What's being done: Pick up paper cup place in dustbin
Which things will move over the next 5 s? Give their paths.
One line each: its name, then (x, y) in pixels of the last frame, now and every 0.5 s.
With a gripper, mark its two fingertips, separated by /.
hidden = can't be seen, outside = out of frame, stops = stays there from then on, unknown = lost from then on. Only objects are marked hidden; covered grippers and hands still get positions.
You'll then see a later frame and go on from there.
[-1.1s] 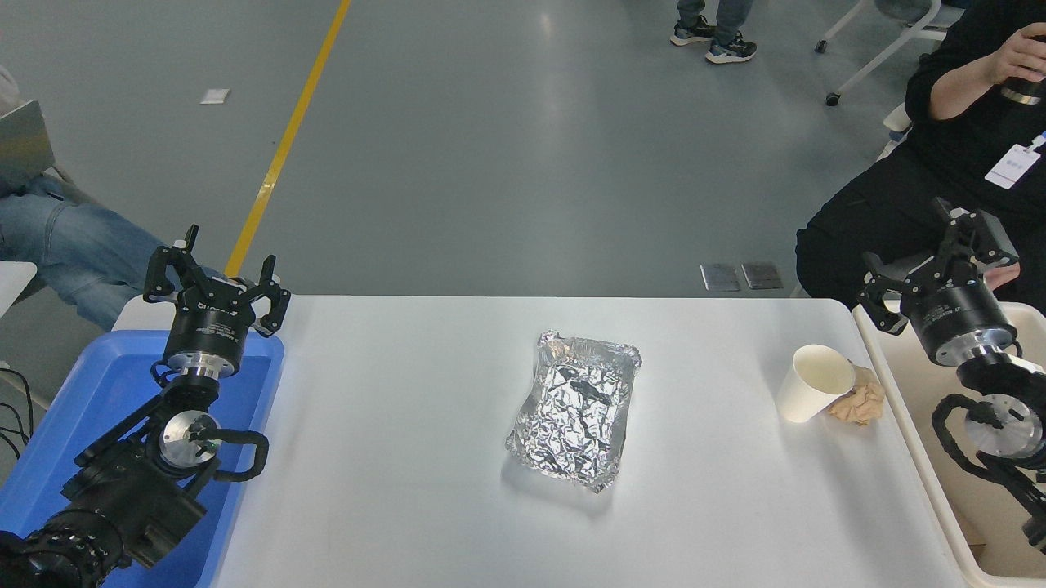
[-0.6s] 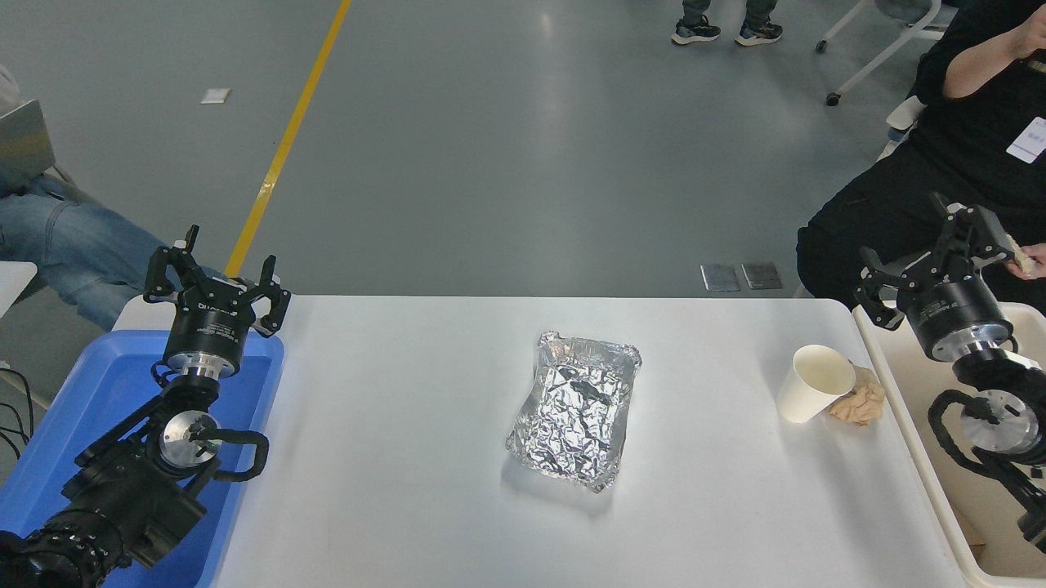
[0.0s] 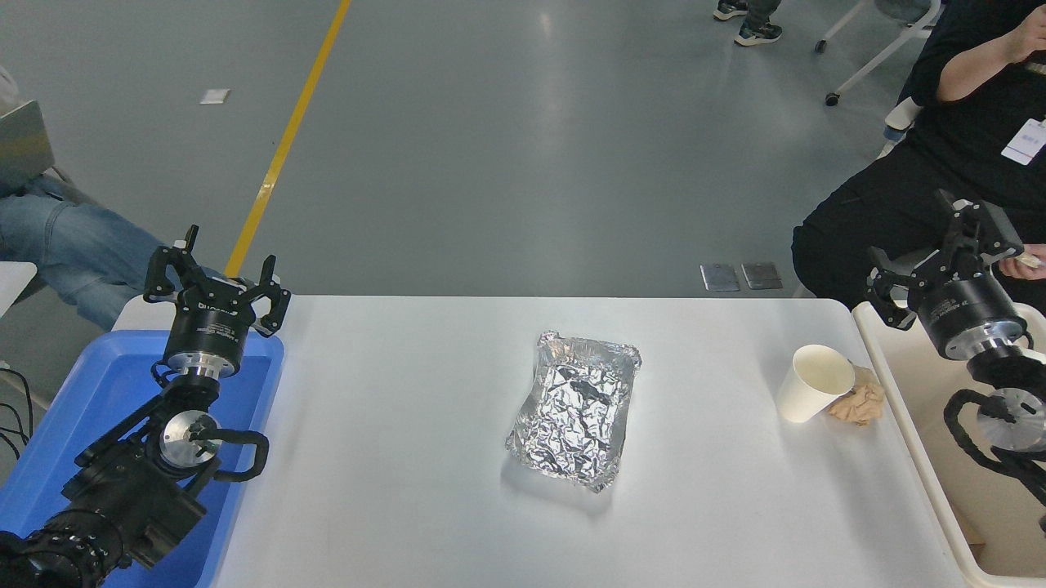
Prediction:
white paper cup: (814, 384) (814, 384) (814, 384) (814, 384) (814, 384) (814, 384) (814, 384) (814, 384) (814, 384) (816, 358) (842, 270)
robot's right gripper: (935, 199)/(872, 250) (915, 187)/(873, 249) (886, 209)/(904, 274) (870, 182)/(931, 227) (844, 220)/(923, 256) (840, 298)/(924, 334) (834, 335)/(906, 368) (835, 368)/(901, 399) (845, 387)/(862, 396) (832, 384)/(832, 384) (868, 293)/(868, 293)

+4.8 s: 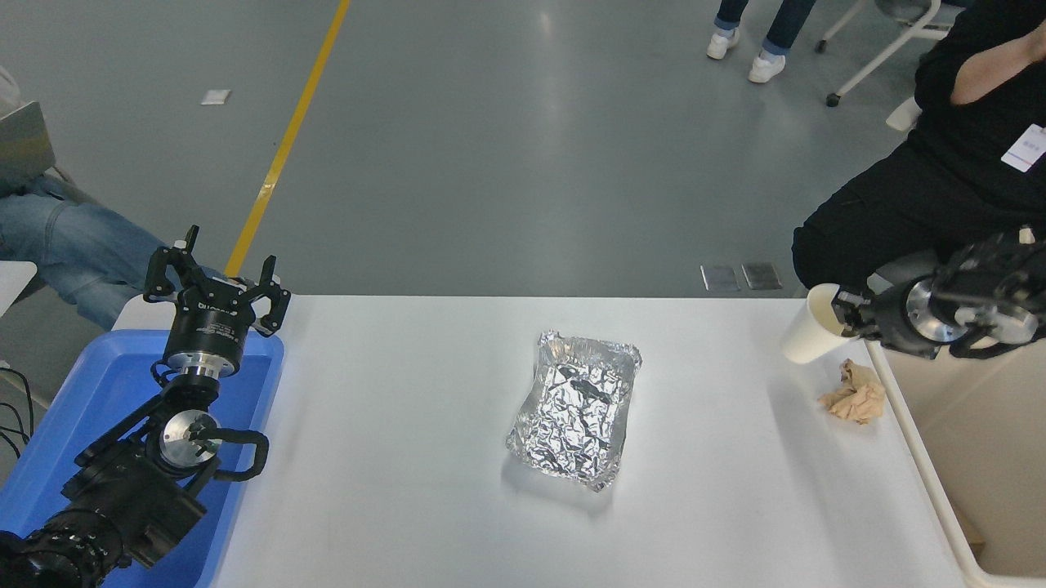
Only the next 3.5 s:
white paper cup: (819, 323) (875, 196) (959, 167) (1020, 203) (1040, 304) hidden hidden hidden
robot's right gripper: (842, 346)/(842, 346) (922, 195)/(922, 195) (979, 144)/(979, 144) outside outside (1016, 392)/outside (920, 241)/(965, 293) (730, 179)/(793, 213)

